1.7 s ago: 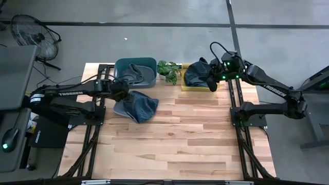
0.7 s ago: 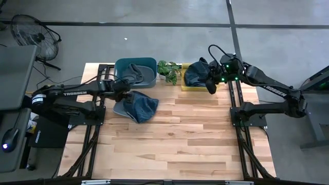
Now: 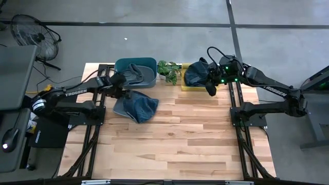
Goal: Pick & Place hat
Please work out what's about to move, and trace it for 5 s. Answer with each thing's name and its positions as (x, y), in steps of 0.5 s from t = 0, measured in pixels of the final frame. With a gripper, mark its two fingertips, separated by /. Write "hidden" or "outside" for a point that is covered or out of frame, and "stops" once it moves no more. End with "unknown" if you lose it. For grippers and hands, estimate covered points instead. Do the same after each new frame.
dark blue denim cap: (141, 106) (141, 106) (141, 106) (142, 106) (142, 106) (143, 105) (144, 103) (147, 98) (152, 99) (155, 91) (158, 86)
robot's left gripper: (122, 96)/(131, 97) (124, 98)/(131, 98) (128, 100)/(134, 100) (129, 101)/(134, 100) (131, 101)/(133, 101) (132, 102)/(133, 102) (135, 98)/(135, 98) (135, 93)/(135, 93) (140, 96)/(140, 96) (144, 90)/(144, 90) (146, 84)/(146, 84)

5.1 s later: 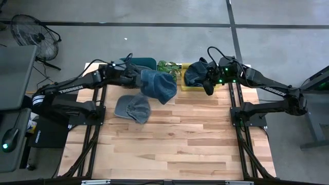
dark blue denim cap: (158, 85) (166, 81) (170, 71) (172, 65) (173, 66) (173, 66) (174, 66) (173, 67) (172, 68) (174, 70) (181, 67)
robot's left gripper: (148, 84)/(148, 84) (155, 79)/(155, 79) (159, 70)/(159, 70) (160, 66)/(160, 66) (160, 67)/(161, 67) (161, 67)/(161, 67) (161, 68)/(161, 67) (160, 68)/(161, 68) (161, 66)/(161, 65) (161, 64)/(163, 63) (159, 56)/(159, 58)
robot's right gripper: (194, 81)/(194, 81) (190, 88)/(191, 85) (178, 92)/(179, 85) (169, 87)/(170, 81) (166, 84)/(167, 79) (165, 80)/(166, 75) (165, 79)/(166, 75) (166, 76)/(166, 76) (167, 75)/(167, 75) (170, 74)/(170, 73) (177, 70)/(177, 70)

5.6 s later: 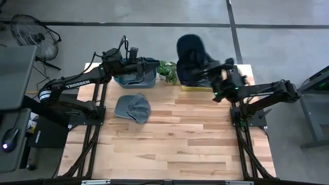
dark blue denim cap: (192, 59) (204, 48) (210, 41) (204, 43) (199, 45) (194, 48) (197, 47) (202, 44) (203, 44) (199, 47) (198, 47)
robot's left gripper: (160, 62)/(161, 64) (173, 74)/(176, 77) (177, 65)/(180, 67) (186, 62)/(190, 66) (187, 55)/(191, 59) (184, 52)/(190, 56) (189, 58)/(193, 64) (190, 58)/(194, 66) (190, 57)/(193, 65) (186, 52)/(191, 57) (187, 54)/(187, 54)
robot's right gripper: (204, 53)/(204, 53) (223, 44)/(223, 44) (230, 36)/(230, 36) (224, 37)/(224, 37) (218, 39)/(218, 39) (210, 43)/(210, 43) (216, 39)/(216, 39) (219, 36)/(219, 36) (221, 34)/(221, 34) (215, 39)/(215, 39) (214, 41)/(214, 41)

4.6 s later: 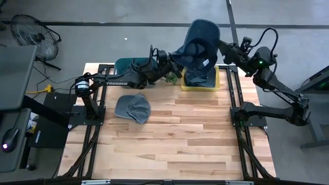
dark blue denim cap: (198, 47) (198, 47) (198, 52) (199, 57) (197, 67) (194, 82) (192, 92) (196, 83) (198, 74) (198, 65) (198, 56)
robot's left gripper: (185, 52)/(190, 56) (188, 55)/(188, 55) (189, 63)/(189, 63) (190, 70)/(190, 70) (190, 77)/(190, 77) (191, 83)/(191, 83) (189, 92)/(189, 92) (191, 85)/(191, 85) (188, 70)/(188, 70) (181, 62)/(181, 62) (181, 51)/(181, 52)
robot's right gripper: (215, 40)/(215, 40) (214, 41)/(214, 41) (212, 44)/(212, 44) (210, 48)/(211, 47) (209, 58)/(210, 56) (215, 60)/(216, 58) (213, 80)/(214, 77) (214, 89)/(214, 85) (209, 89)/(206, 84) (206, 84)/(200, 79) (204, 84)/(197, 78)

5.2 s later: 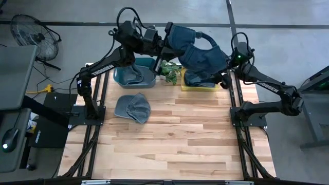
dark blue denim cap: (198, 52) (196, 51) (195, 51) (190, 50) (184, 49) (179, 49) (177, 50) (175, 49) (173, 48) (171, 51) (168, 56)
robot's left gripper: (186, 50)/(186, 51) (184, 50)/(184, 50) (184, 50)/(184, 51) (177, 45)/(176, 45) (169, 48)/(169, 48) (165, 47)/(165, 47) (164, 49)/(164, 49) (161, 46)/(161, 47) (160, 44)/(160, 44) (159, 49)/(159, 49) (157, 53)/(157, 53)
robot's right gripper: (201, 81)/(195, 74) (199, 79)/(193, 75) (191, 72)/(186, 70) (191, 58)/(184, 57) (184, 61)/(176, 62) (185, 61)/(175, 64) (190, 66)/(179, 70) (189, 66)/(179, 70) (189, 67)/(178, 71) (189, 70)/(179, 75) (189, 78)/(179, 85)

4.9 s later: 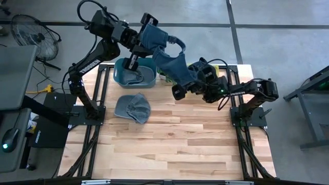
dark blue denim cap: (169, 56) (168, 58) (168, 62) (169, 67) (172, 70) (177, 72) (178, 73) (180, 73) (180, 75) (173, 69) (168, 63)
robot's left gripper: (158, 52)/(158, 52) (156, 55)/(156, 55) (156, 58)/(156, 58) (156, 64)/(155, 64) (159, 67)/(159, 68) (169, 70)/(169, 70) (171, 67)/(170, 68) (176, 58)/(174, 61) (181, 55)/(171, 68) (169, 52)/(161, 66) (156, 46)/(148, 60)
robot's right gripper: (189, 77)/(179, 83) (189, 84)/(179, 91) (189, 80)/(178, 86) (185, 79)/(176, 84) (188, 78)/(178, 83) (189, 81)/(180, 84) (185, 80)/(183, 81) (184, 79)/(184, 79) (184, 75)/(183, 75) (182, 68)/(182, 68) (181, 62)/(181, 62)

